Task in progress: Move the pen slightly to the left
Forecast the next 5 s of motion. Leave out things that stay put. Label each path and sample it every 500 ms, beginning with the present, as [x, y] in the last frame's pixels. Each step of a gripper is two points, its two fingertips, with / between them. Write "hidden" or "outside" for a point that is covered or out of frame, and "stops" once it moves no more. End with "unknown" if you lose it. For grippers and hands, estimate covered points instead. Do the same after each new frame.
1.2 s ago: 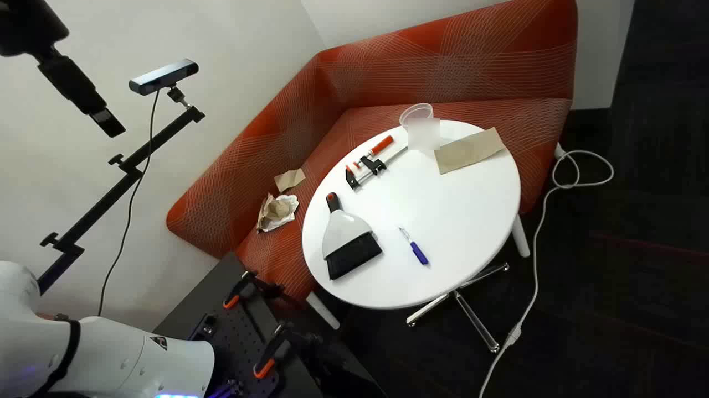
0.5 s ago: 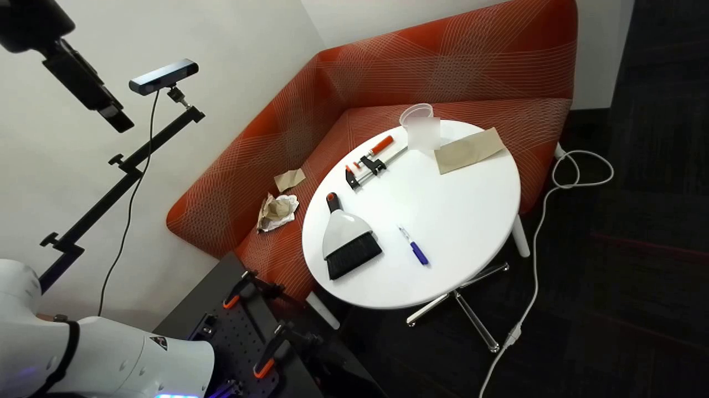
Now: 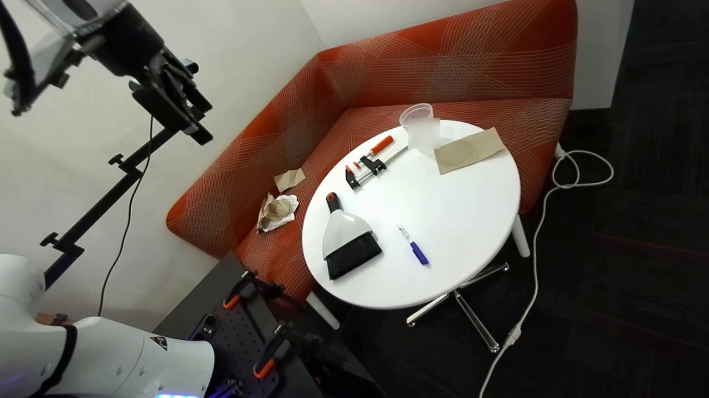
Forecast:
blue and white pen: [414, 247] [414, 247] [414, 247] [414, 247] [414, 247] [414, 247] [414, 247] [414, 247] [414, 247] [415, 244] [419, 229]
gripper: [210, 139]/[209, 111] [279, 170]/[287, 133] [300, 192]/[316, 155] [306, 199]/[326, 162] [344, 214]/[370, 180] [375, 226]/[403, 197] [390, 239]/[419, 212] [392, 250]/[422, 226] [394, 255]/[424, 232] [404, 254]/[424, 238] [415, 246]/[419, 243]

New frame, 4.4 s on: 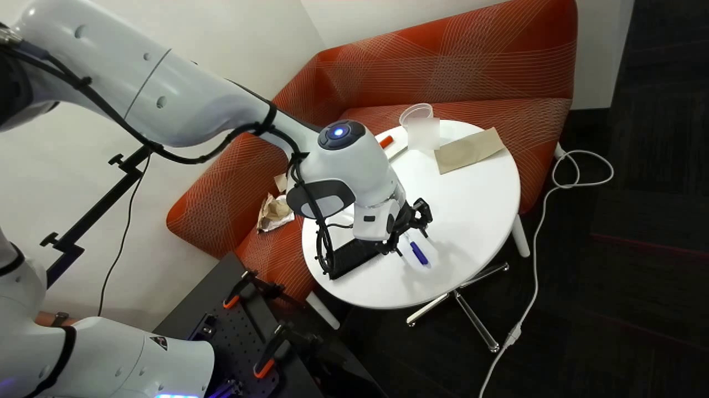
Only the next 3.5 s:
blue and white pen: [414, 247] [418, 232] [423, 217] [422, 195] [419, 167] [411, 165] [412, 175] [413, 178]
gripper: [401, 254]/[425, 236] [414, 247]/[420, 242] [417, 233]/[422, 229] [425, 187]/[429, 183] [418, 167]/[422, 163] [409, 168]/[412, 164] [403, 174]/[410, 164] [398, 178]/[413, 154]

